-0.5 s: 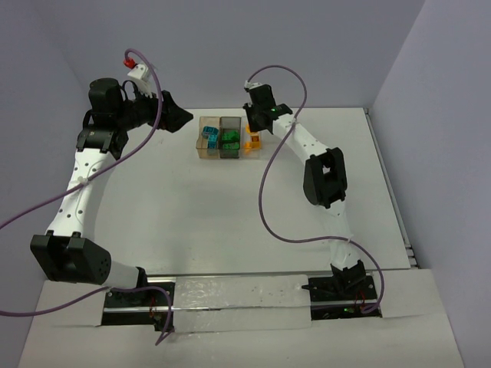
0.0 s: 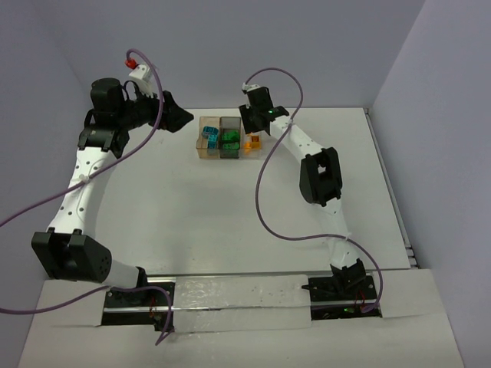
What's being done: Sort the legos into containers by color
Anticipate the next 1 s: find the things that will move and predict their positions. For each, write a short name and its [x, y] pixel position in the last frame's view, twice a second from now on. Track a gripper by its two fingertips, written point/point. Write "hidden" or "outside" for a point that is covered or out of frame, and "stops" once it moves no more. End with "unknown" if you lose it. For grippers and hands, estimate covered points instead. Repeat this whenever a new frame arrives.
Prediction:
robot's left gripper: [174, 108]/[193, 115] [171, 105]/[191, 111] [160, 137]/[183, 141]
robot's right gripper: [247, 129]/[257, 126] [245, 118]/[264, 113] [281, 118]/[310, 110]

